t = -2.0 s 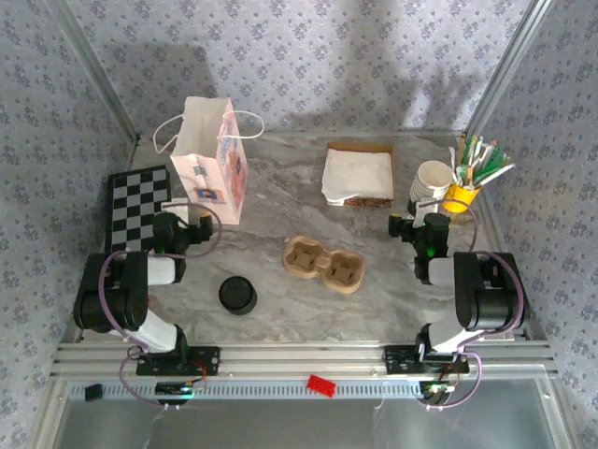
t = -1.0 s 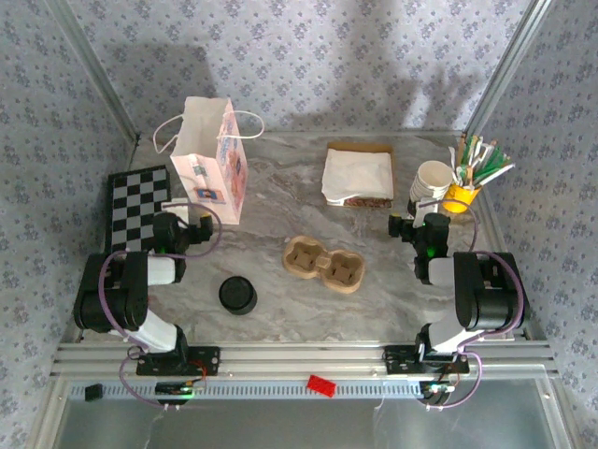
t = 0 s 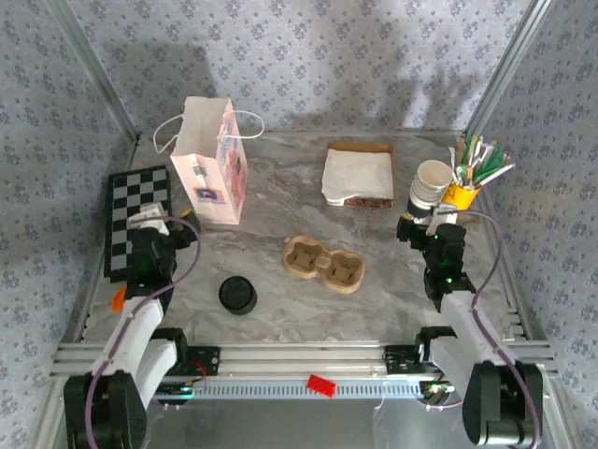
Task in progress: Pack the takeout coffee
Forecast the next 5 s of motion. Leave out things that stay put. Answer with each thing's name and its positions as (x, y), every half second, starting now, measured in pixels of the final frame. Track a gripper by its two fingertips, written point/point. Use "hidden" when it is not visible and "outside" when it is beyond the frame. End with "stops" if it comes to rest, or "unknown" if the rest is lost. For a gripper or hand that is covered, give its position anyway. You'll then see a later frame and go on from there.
black paper coffee cup: (431, 182) (431, 182) (431, 182) (430, 182) (430, 182) (430, 180) (434, 170) (429, 152) (400, 161) (361, 191) (330, 216)
robot's left gripper: (154, 223)/(186, 212) (159, 232)/(185, 213) (219, 235)/(250, 229) (262, 214)/(294, 218) (270, 208)/(302, 214) (271, 206)/(303, 212) (271, 204)/(304, 210) (269, 200)/(302, 206) (252, 202)/(287, 208) (247, 213)/(282, 217) (246, 213)/(280, 216)
robot's right gripper: (407, 217)/(441, 222) (425, 222)/(454, 240) (433, 197)/(463, 219) (440, 168)/(460, 183) (443, 173)/(457, 181) (448, 178)/(451, 180) (453, 172)/(454, 172) (464, 149)/(465, 150) (397, 160)/(398, 160) (356, 203)/(357, 203) (345, 212)/(347, 212)

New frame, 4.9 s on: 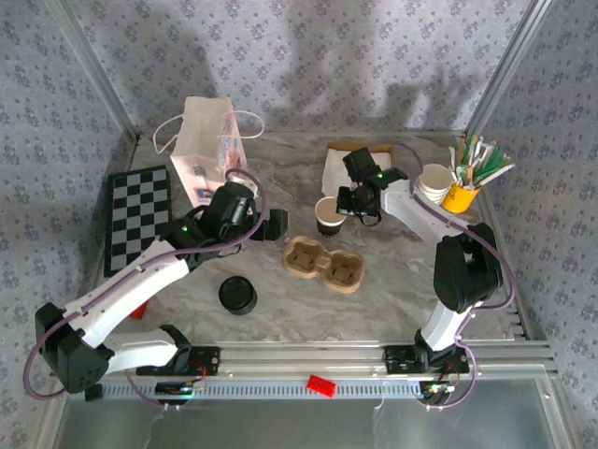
robot's left gripper: (246, 213)/(281, 216) (245, 213)/(280, 216) (239, 218)/(274, 220) (193, 239)/(229, 232) (164, 258)/(201, 243) (152, 266)/(187, 246) stops
robot's right gripper: (345, 210)/(347, 210) (341, 211)/(349, 212) (335, 203)/(353, 204) (273, 250)/(297, 234) (234, 300)/(255, 271) (226, 304)/(247, 275) (228, 303)/(247, 277) stops

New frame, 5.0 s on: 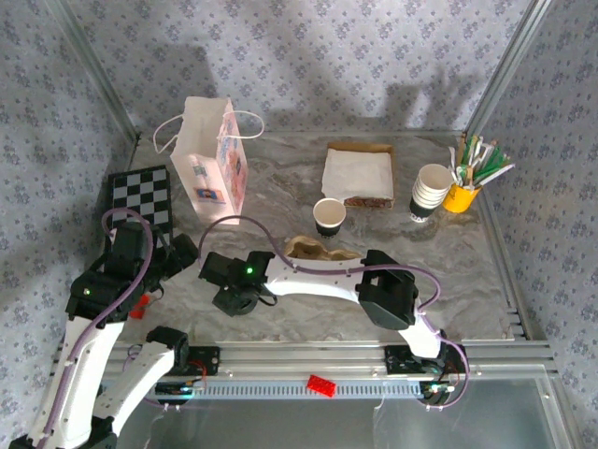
black plastic lid: (236, 292) (235, 288) (237, 280) (298, 227) (327, 209) stops
robot's left gripper: (151, 268)/(185, 247) (151, 269)/(185, 247) (159, 268)/(191, 248) (203, 250)/(227, 236) (240, 234)/(265, 225) (243, 230)/(268, 222) (244, 231)/(269, 222) (246, 227)/(270, 219) (284, 212)/(301, 205) (306, 205)/(320, 202) (311, 209)/(321, 207)
robot's right gripper: (228, 301)/(244, 280) (225, 293)/(243, 273) (228, 282)/(247, 264) (285, 229)/(309, 219) (318, 213)/(343, 207) (317, 210)/(342, 203) (318, 210)/(344, 203) (313, 211)/(344, 204) (328, 200)/(357, 201) (331, 210)/(355, 213) (331, 215)/(353, 217)

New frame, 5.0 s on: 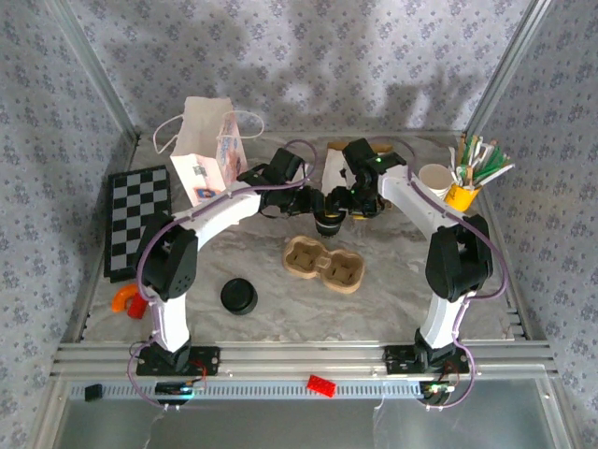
robot's left gripper: (311, 209)/(321, 207) (312, 210)/(318, 208) (311, 209)/(316, 208) (312, 207)/(318, 205) (312, 203)/(319, 201) (315, 207)/(322, 206) (312, 208)/(320, 206) (313, 209)/(321, 207) (313, 209)/(321, 207) (316, 201)/(324, 200) (311, 196)/(324, 194)
robot's right gripper: (331, 215)/(353, 217) (329, 216)/(350, 218) (327, 216)/(346, 218) (327, 212)/(345, 216) (338, 200)/(355, 205) (338, 198)/(349, 201) (339, 200)/(345, 202) (340, 202)/(344, 203) (340, 202)/(344, 204) (337, 216)/(344, 218) (333, 216)/(346, 221)

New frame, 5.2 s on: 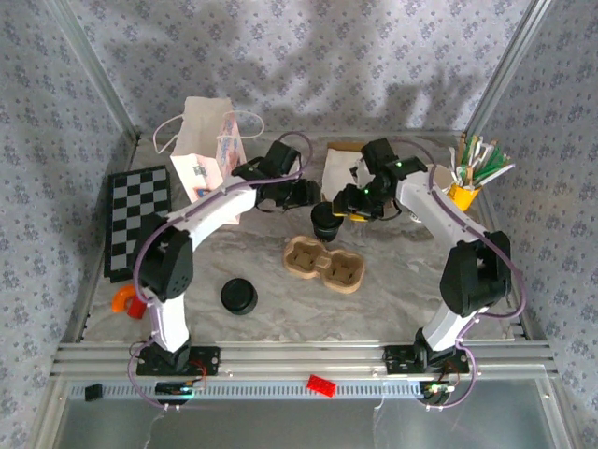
robot's left gripper: (304, 202)/(317, 199) (309, 214)/(321, 210) (310, 217)/(320, 214) (311, 218)/(319, 215) (312, 216)/(320, 213) (313, 209)/(324, 207) (312, 205)/(324, 203) (314, 212)/(322, 210) (314, 212)/(321, 210) (313, 207)/(321, 205) (317, 196)/(329, 195)
robot's right gripper: (336, 214)/(350, 217) (332, 222)/(346, 223) (332, 223)/(345, 224) (332, 225)/(344, 226) (330, 223)/(344, 224) (329, 209)/(343, 213) (344, 201)/(354, 205) (345, 206)/(349, 207) (344, 209)/(347, 210) (340, 212)/(344, 213) (328, 219)/(335, 222)

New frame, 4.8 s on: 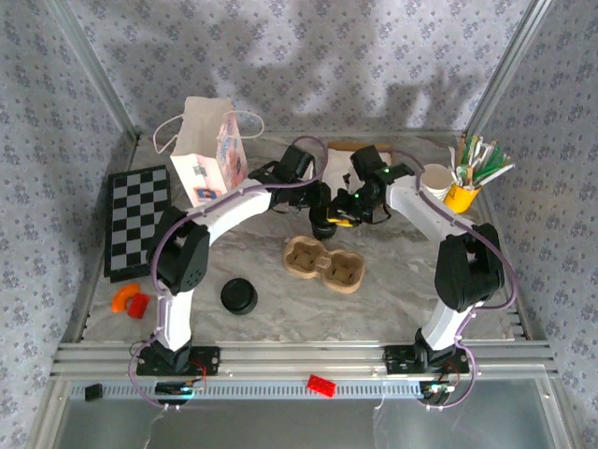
brown pulp cup carrier: (323, 265) (323, 265) (323, 265) (323, 265) (323, 265) (323, 265) (323, 265) (323, 265) (324, 267) (342, 277) (364, 280)
robot's left gripper: (317, 199)/(326, 198) (312, 194)/(326, 192) (300, 212)/(312, 210) (305, 213)/(313, 211) (304, 203)/(315, 200) (275, 196)/(289, 193) (251, 219)/(265, 216) stops
robot's right gripper: (330, 220)/(337, 222) (336, 212)/(346, 215) (326, 221)/(337, 222) (327, 221)/(338, 222) (325, 213)/(342, 213) (319, 244)/(337, 235) (317, 263)/(330, 252) (317, 267)/(328, 254) (320, 267)/(327, 259) (337, 274)/(345, 269) (357, 277)/(367, 274)

